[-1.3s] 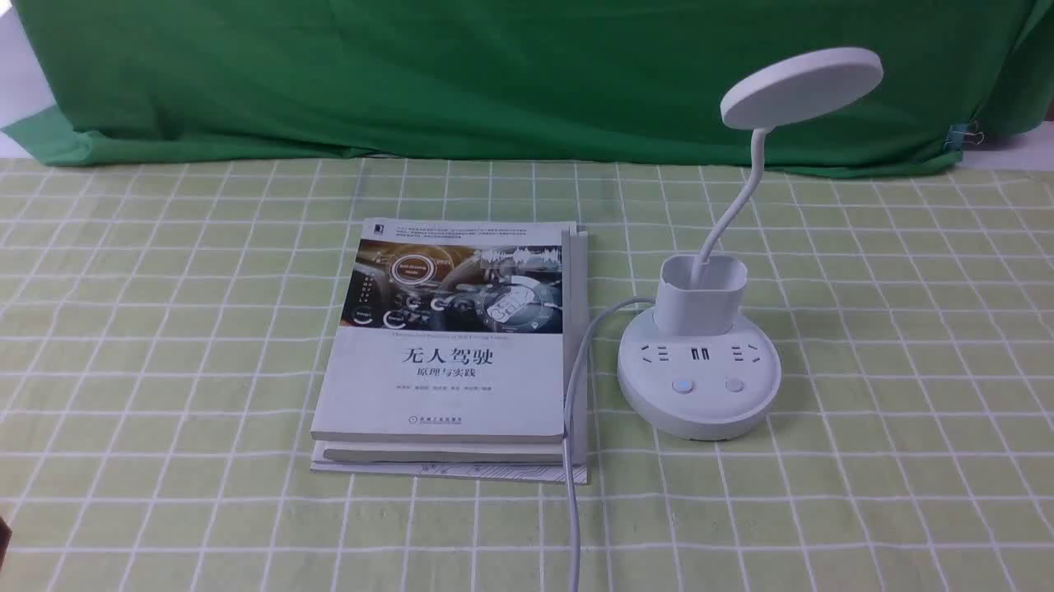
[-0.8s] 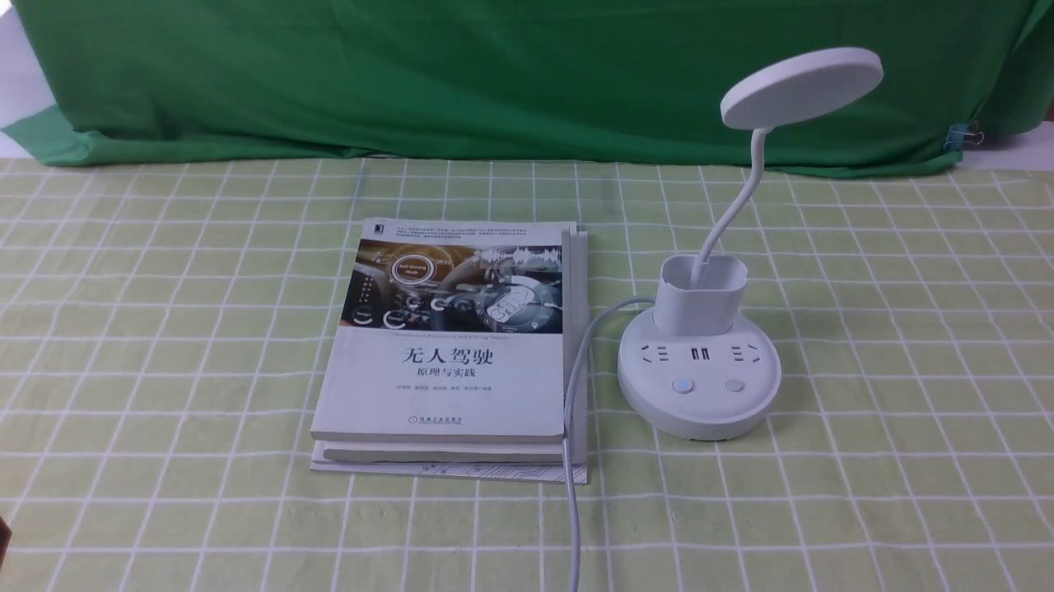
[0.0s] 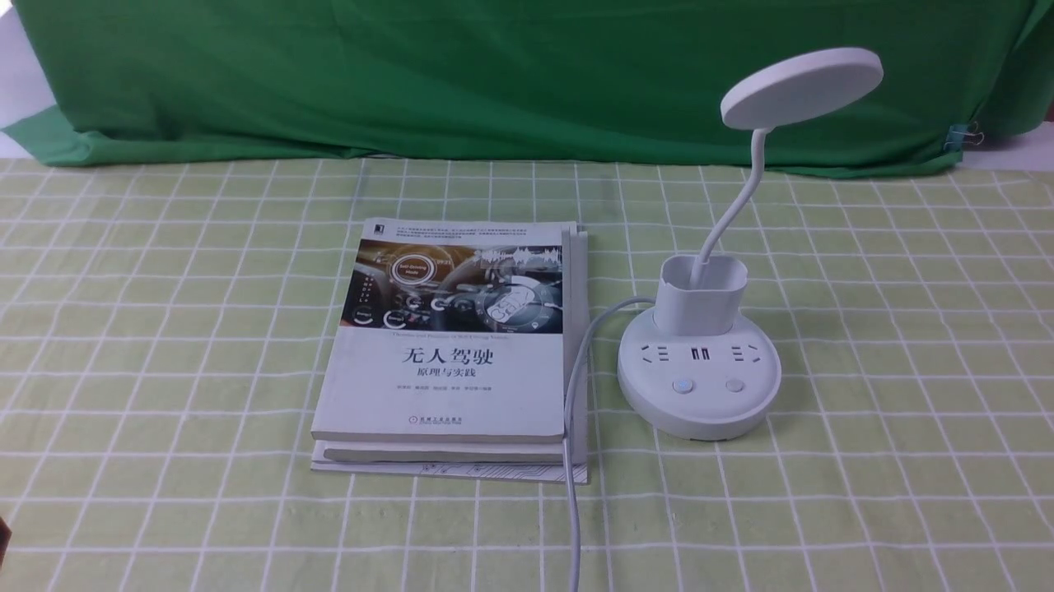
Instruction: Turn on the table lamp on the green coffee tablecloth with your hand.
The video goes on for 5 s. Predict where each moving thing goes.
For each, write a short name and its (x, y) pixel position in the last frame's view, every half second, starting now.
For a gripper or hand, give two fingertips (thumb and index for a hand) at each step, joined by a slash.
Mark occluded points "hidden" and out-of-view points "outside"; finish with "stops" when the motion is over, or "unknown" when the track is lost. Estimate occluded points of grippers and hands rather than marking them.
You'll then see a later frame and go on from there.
black robot hand: outside outside (870, 444)/(939, 467) (730, 380)/(781, 393) (698, 363)/(735, 381) (700, 367)/(736, 385) (710, 358)/(745, 377) (768, 383)/(820, 400) (907, 431)/(961, 486) outside outside
robot's right gripper: outside outside (1033, 444)/(1039, 444) (766, 372)/(770, 370) (738, 363)/(741, 362) (740, 363)/(743, 362) (740, 351)/(743, 349) (786, 365)/(790, 363) (935, 449)/(940, 448) (1005, 416)/(1016, 413) outside

